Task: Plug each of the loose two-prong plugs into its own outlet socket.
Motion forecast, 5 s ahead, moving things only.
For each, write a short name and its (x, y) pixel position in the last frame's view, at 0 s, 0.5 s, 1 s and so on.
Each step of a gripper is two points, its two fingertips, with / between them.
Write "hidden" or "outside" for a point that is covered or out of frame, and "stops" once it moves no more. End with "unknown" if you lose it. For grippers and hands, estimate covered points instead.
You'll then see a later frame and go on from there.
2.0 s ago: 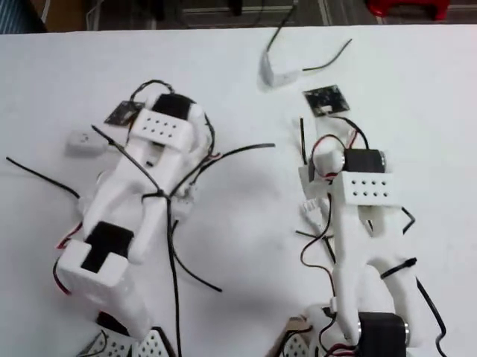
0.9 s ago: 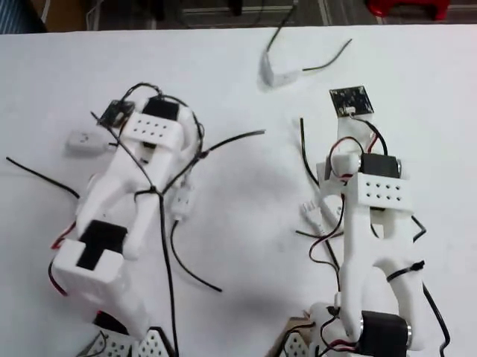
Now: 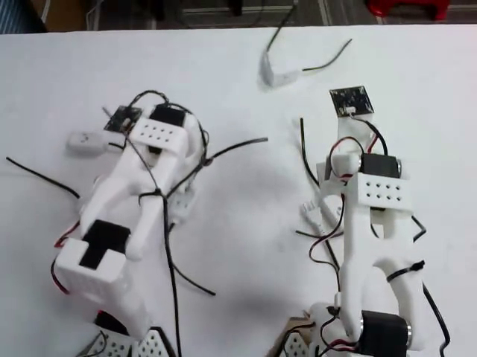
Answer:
white outlet socket with black cord: (182, 204) (177, 199) (172, 202) (170, 202) hidden hidden hidden hidden (245, 100) (259, 94) (268, 90)
white two-prong plug with black cord: (189, 183) (180, 181) (177, 186) hidden hidden hidden hidden hidden (254, 115) (258, 111) (260, 108)
left gripper: (163, 192)/(186, 176) (159, 193)/(189, 184) (154, 189)/(202, 194) (153, 185)/(185, 214) (151, 184)/(178, 210) (154, 168)/(179, 188) (168, 144)/(193, 161) (180, 134)/(202, 151) (170, 122)/(200, 125) (90, 123)/(125, 105) (49, 136)/(83, 112)

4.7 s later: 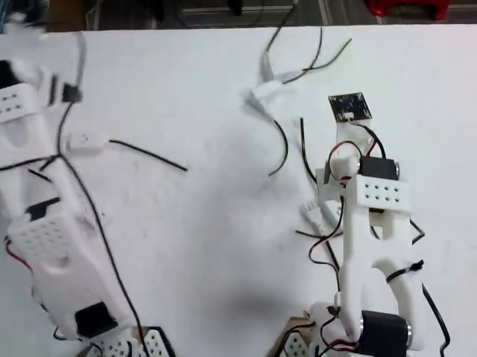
white outlet socket with black cord: (87, 142) (87, 142) (87, 142) (107, 140) (128, 138) (148, 144) (156, 190) (159, 232) (171, 237) (172, 234) (203, 262)
left gripper: (41, 128)/(77, 102) (54, 141)/(87, 119) (67, 155)/(97, 137) (88, 151)/(117, 136) (109, 147)/(137, 135) (129, 149)/(158, 141) (140, 187)/(167, 190) (140, 223)/(169, 243) (138, 223)/(172, 247) (119, 216)/(155, 235) (167, 234)/(197, 255)
right gripper: (344, 208)/(372, 206) (334, 211)/(362, 208) (324, 215)/(352, 209) (324, 215)/(352, 209) (324, 215)/(352, 209) (325, 216)/(352, 210) (327, 220)/(354, 214) stops

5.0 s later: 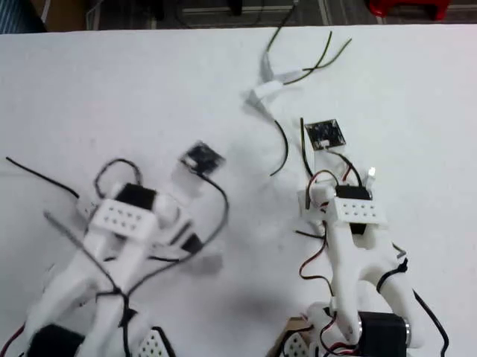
white outlet socket with black cord: (203, 262) (200, 270) (198, 278) hidden hidden hidden (198, 278) hidden hidden hidden hidden
left gripper: (167, 234)/(197, 255) (164, 247)/(180, 273) (162, 260)/(162, 292) (167, 264)/(163, 296) (171, 268)/(164, 299) (171, 268)/(164, 300) (181, 257)/(179, 289) (186, 244)/(189, 275) (190, 232)/(197, 262) (193, 207)/(205, 234) (195, 180)/(213, 202)

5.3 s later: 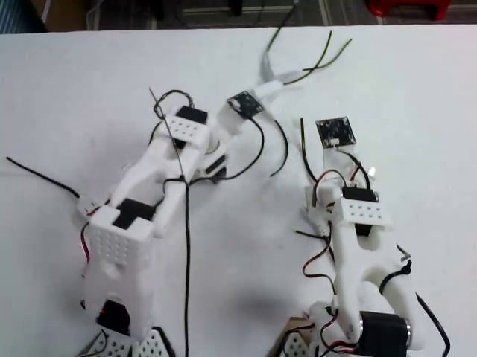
white outlet socket with black cord: (211, 173) (226, 196) stops
white two-prong plug with black cord: (313, 216) (313, 216) (313, 216) (313, 216) (297, 213) (281, 210) (277, 209) (277, 209) (280, 204) (280, 204) hidden
white two-prong plug with black cord: (368, 183) (368, 183) (341, 173) (341, 173) (335, 176) (330, 178) hidden hidden (330, 178) stops
left gripper: (197, 164)/(218, 183) (222, 181)/(245, 205) (221, 165)/(247, 187) (197, 158)/(229, 171) (187, 156)/(219, 165) (176, 153)/(210, 158) (153, 154)/(188, 147) (122, 154)/(159, 134) (109, 154)/(144, 128) stops
right gripper: (333, 222)/(361, 219) (335, 222)/(362, 219) (345, 219)/(372, 221) (360, 194)/(387, 196) (346, 177)/(372, 174) (332, 160)/(357, 151) (307, 187)/(327, 169) (274, 227)/(287, 203) (256, 245)/(270, 219) (254, 247)/(267, 221) (260, 238)/(273, 213)

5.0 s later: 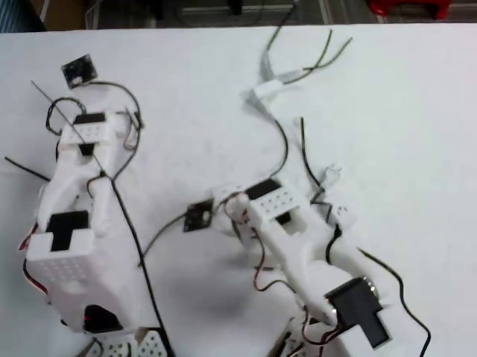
white two-prong plug with black cord: hidden hidden hidden (278, 205) hidden (252, 120) (259, 125) (267, 131) (276, 137) (249, 153) (227, 164)
left gripper: (108, 154)/(143, 128) (108, 154)/(143, 128) (108, 154)/(143, 128) (108, 154)/(143, 128) (108, 154)/(143, 128) (109, 154)/(145, 129) (127, 151)/(167, 139) (150, 146)/(193, 151) (173, 142)/(220, 163) (189, 155)/(236, 186) (191, 158)/(239, 191)
right gripper: (260, 238)/(273, 213) (260, 232)/(274, 209) (254, 232)/(268, 212) (249, 233)/(263, 216) (259, 188)/(275, 177) (245, 128)/(261, 117) (248, 120)/(264, 109) (257, 125)/(273, 114) (266, 129)/(282, 120) (237, 146)/(251, 135) (214, 158)/(227, 146)

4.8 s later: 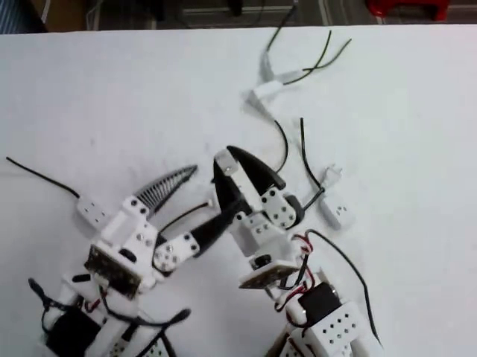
white two-prong plug with black cord: (227, 164) (227, 164) (225, 158) (224, 155) (224, 155) (219, 159) (209, 165) (209, 165) (213, 163) (218, 160) (230, 157)
left gripper: (197, 166)/(244, 202) (183, 145)/(232, 175) (167, 133)/(218, 155) (156, 125)/(209, 141) (163, 133)/(214, 155) (176, 145)/(225, 173) (179, 136)/(230, 158) (185, 117)/(233, 139) (159, 112)/(208, 127) (132, 110)/(180, 116) (105, 127)/(149, 119)
right gripper: (214, 158)/(227, 146) (214, 158)/(227, 147) (215, 157)/(228, 147) (215, 157)/(229, 147) (214, 159)/(228, 148) (210, 162)/(223, 151) (201, 168)/(214, 158) (203, 171)/(216, 160) (206, 167)/(219, 157) (211, 163)/(223, 153) (222, 159)/(234, 150)

